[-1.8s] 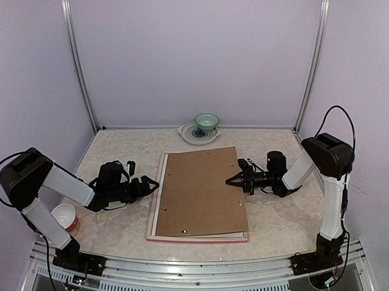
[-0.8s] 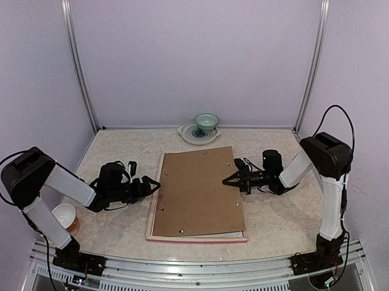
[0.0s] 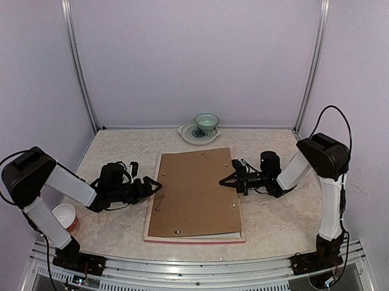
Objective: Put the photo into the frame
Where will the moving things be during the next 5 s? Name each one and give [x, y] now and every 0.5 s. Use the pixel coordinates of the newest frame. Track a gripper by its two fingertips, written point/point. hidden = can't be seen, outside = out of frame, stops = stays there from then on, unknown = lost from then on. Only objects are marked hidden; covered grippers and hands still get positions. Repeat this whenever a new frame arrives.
robot's right gripper: [220, 184]/[220, 184] [219, 185]/[220, 188] [218, 182]/[220, 189] [217, 180]/[222, 188] [216, 180]/[223, 189] [216, 181]/[224, 190] [217, 181]/[226, 189] [218, 182]/[228, 189] [220, 182]/[230, 188] stops

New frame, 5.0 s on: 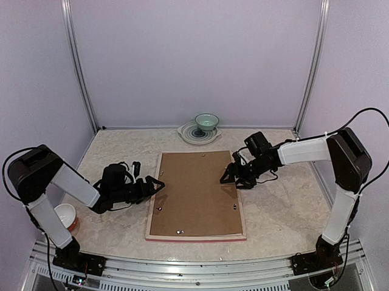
robot's left gripper: [152, 192]/[164, 185] [153, 192]/[164, 185] [153, 193]/[164, 185] [153, 193]/[165, 185] [153, 193]/[165, 185] [147, 192]/[162, 185] [139, 190]/[157, 185] [130, 196]/[150, 192] [131, 204]/[152, 203] [141, 204]/[164, 206] [143, 205]/[165, 207]
robot's right gripper: [220, 182]/[232, 187] [221, 182]/[234, 185] [223, 181]/[236, 184] [223, 176]/[237, 178] [233, 167]/[254, 167] [238, 171]/[259, 169] [240, 173]/[261, 170] [242, 169]/[263, 165] [242, 170]/[263, 166] [240, 174]/[260, 170] [221, 184]/[239, 175]

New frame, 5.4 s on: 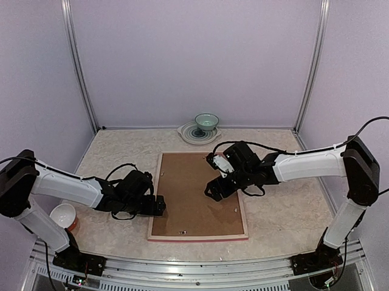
robot's left gripper: [143, 205]/[165, 206] [145, 205]/[167, 206] [147, 204]/[169, 206] [148, 205]/[170, 206] [145, 207]/[164, 208] [144, 207]/[162, 208] [148, 207]/[162, 208] stops
robot's right gripper: [206, 193]/[221, 183] [204, 201]/[219, 192] [205, 205]/[218, 194] stops

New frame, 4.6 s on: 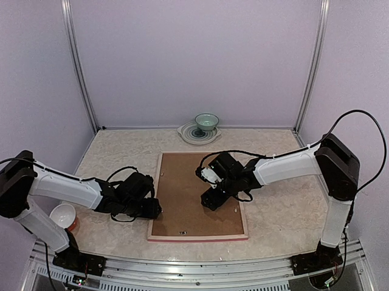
robot's right gripper: [203, 205]/[216, 193] [203, 205]/[216, 193] [203, 205]/[216, 193] [203, 205]/[216, 193] [203, 205]/[216, 193] [203, 205]/[216, 193] [203, 205]/[216, 193] [203, 205]/[216, 193] [203, 205]/[216, 193] [205, 205]/[221, 192] [229, 199]/[249, 188]

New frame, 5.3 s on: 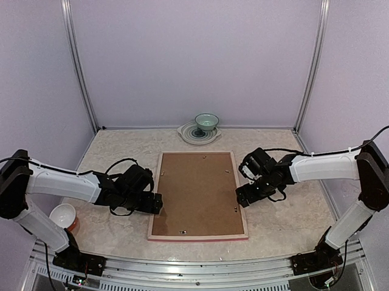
robot's left gripper: [140, 201]/[162, 205] [137, 191]/[159, 191] [139, 190]/[160, 189] [140, 193]/[161, 192] [141, 196]/[161, 195] [143, 196]/[161, 195] [145, 195]/[161, 194] stops
robot's right gripper: [238, 201]/[258, 193] [235, 204]/[252, 197] [235, 208]/[251, 202] [234, 209]/[249, 202] [234, 209]/[247, 203] [235, 208]/[246, 204] [237, 208]/[247, 204] [239, 207]/[246, 204] [235, 206]/[249, 200] [234, 204]/[247, 197] [238, 208]/[247, 203]

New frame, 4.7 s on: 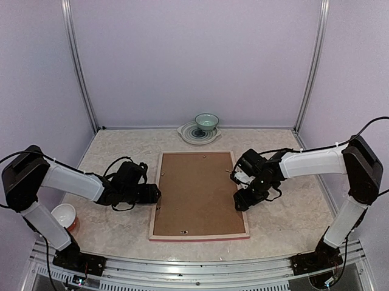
robot's left gripper: [146, 195]/[160, 194] [146, 195]/[161, 195] [146, 195]/[161, 195] [143, 192]/[161, 191] [146, 168]/[164, 165] [146, 168]/[161, 166] [149, 171]/[163, 169] [151, 172]/[163, 171] stops
robot's right gripper: [237, 208]/[249, 202] [238, 207]/[246, 203] [239, 206]/[247, 201] [235, 196]/[251, 188] [237, 178]/[256, 174] [238, 173]/[256, 172] [238, 174]/[256, 173] [238, 176]/[256, 175] [238, 177]/[255, 176] stops

